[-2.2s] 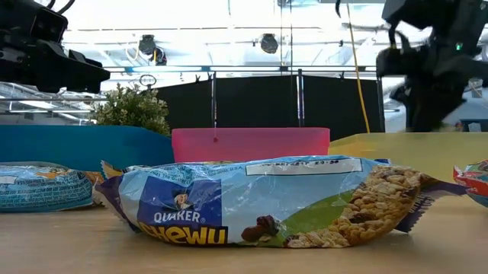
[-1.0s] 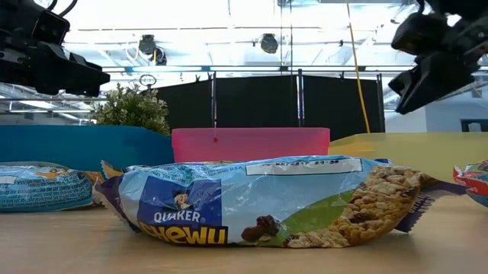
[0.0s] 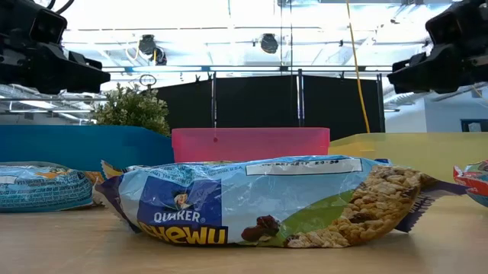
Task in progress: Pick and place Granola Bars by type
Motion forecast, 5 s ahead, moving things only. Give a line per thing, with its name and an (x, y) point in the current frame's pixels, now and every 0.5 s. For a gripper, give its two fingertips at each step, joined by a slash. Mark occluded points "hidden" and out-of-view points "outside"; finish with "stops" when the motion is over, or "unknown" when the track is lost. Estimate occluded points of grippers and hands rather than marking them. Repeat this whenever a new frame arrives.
light blue granola bar: (43, 189) (43, 189) (43, 189) (43, 189) (40, 189) (39, 189) (39, 189) (33, 189) (40, 48) hidden hidden
robot's left gripper: (109, 77)/(104, 76) (117, 45)/(114, 42) (72, 44)/(64, 39) (15, 100)/outside outside outside outside outside outside outside outside
robot's right gripper: (390, 75)/(390, 75) (393, 75)/(393, 75) (390, 54)/(390, 54) stops

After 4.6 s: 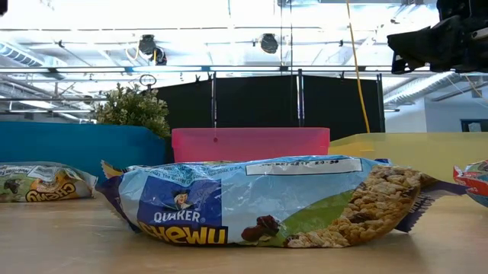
robot's left gripper: outside (53, 3)/(46, 0) (106, 79)/(104, 78) (108, 148)/(106, 148) (97, 149)/(88, 150) (57, 123)/(50, 120) (28, 122)/(27, 122) (34, 121)/(34, 121) (40, 131)/(40, 131) (92, 141)/(92, 141) (135, 147)/(135, 147)
robot's right gripper: (390, 56)/(390, 56) (390, 56)/(390, 56) (390, 56)/(390, 56) (390, 56)/(390, 56) (390, 57)/(390, 57) (390, 59)/(390, 59) (387, 62)/(387, 62) (377, 70)/(377, 70) stops

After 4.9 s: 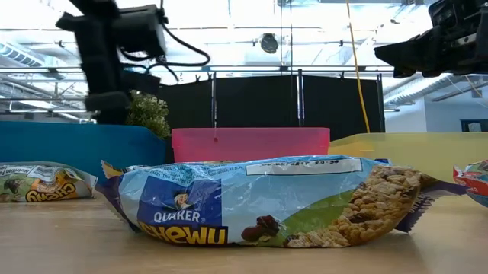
robot's left gripper: (124, 152)/(124, 152) (157, 142)/(157, 142) (155, 163)/(155, 163) (171, 152)/(171, 153) (170, 70)/(170, 70) (138, 83)/(138, 83) (130, 94)/(129, 94) (133, 90)/(132, 90) (132, 90)/(129, 88) (134, 80)/(131, 79) (133, 83)/(130, 82)
robot's right gripper: (377, 67)/(377, 67) (378, 71)/(378, 71) (378, 71)/(378, 71) (378, 71)/(378, 71) (378, 74)/(378, 74) (377, 76)/(377, 76) (367, 86)/(367, 86) (347, 39)/(347, 39) outside outside/(462, 70) outside

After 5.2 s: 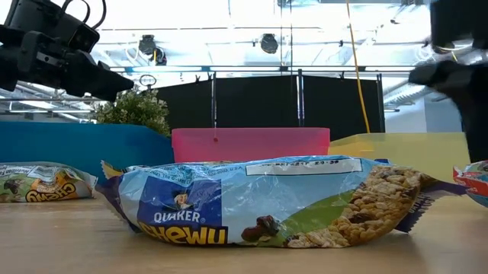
red and blue granola bar: (475, 182) (455, 124) (435, 66) (427, 56) (432, 110) (429, 135) hidden hidden hidden hidden hidden
robot's left gripper: (133, 83)/(130, 82) (133, 83)/(130, 82) (133, 82)/(130, 81) (134, 83)/(131, 82) (137, 81)/(135, 80) (143, 80)/(142, 79) (142, 81)/(140, 80) (141, 81)/(140, 80) (140, 88)/(138, 87) (139, 42)/(136, 40) (116, 26)/(111, 24)
robot's right gripper: outside/(485, 176) outside (442, 59)/(434, 63) (405, 58)/(404, 59) (420, 106)/(418, 107) (422, 152)/(421, 151) (425, 141)/(416, 141) (375, 55)/(374, 55) (377, 42)/(377, 42) (377, 54)/(377, 54) (377, 51)/(377, 51)

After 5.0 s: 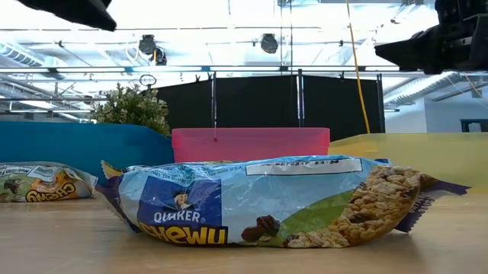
green and orange Chewy granola bar: (42, 183) (42, 183) (42, 183) (42, 183) (41, 182) (33, 183) (23, 186) (23, 185) (23, 185) (22, 161) (39, 36)
robot's left gripper: (116, 26)/(111, 24) (79, 98)/(47, 101) (71, 153)/(5, 174) (90, 156)/(49, 173) (79, 174)/(39, 192) (48, 192)/outside (36, 153)/outside (17, 158)/outside outside outside (32, 24)/(22, 22)

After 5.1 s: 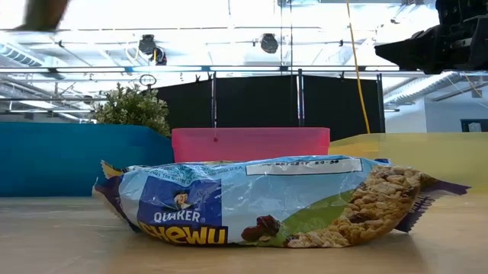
green and orange Chewy granola bar: (43, 11) (110, 35) (101, 90) (108, 139) hidden hidden hidden hidden hidden hidden hidden
robot's left gripper: outside (113, 4)/(110, 3) (115, 84)/(113, 83) (111, 149)/(110, 149) (128, 129)/(114, 129) (129, 28)/(112, 22) (112, 44)/(112, 44) (118, 71)/(117, 71) (121, 78)/(120, 78) (121, 78)/(120, 77) (122, 74)/(121, 73)
robot's right gripper: (377, 51)/(377, 51) (377, 52)/(377, 52) (377, 54)/(377, 54) (377, 55)/(377, 55) (377, 55)/(377, 55) (376, 57)/(376, 57) (376, 57)/(376, 57) (373, 47)/(373, 47) (314, 38)/(311, 39) (307, 66)/(283, 69) (340, 173)/(314, 156)

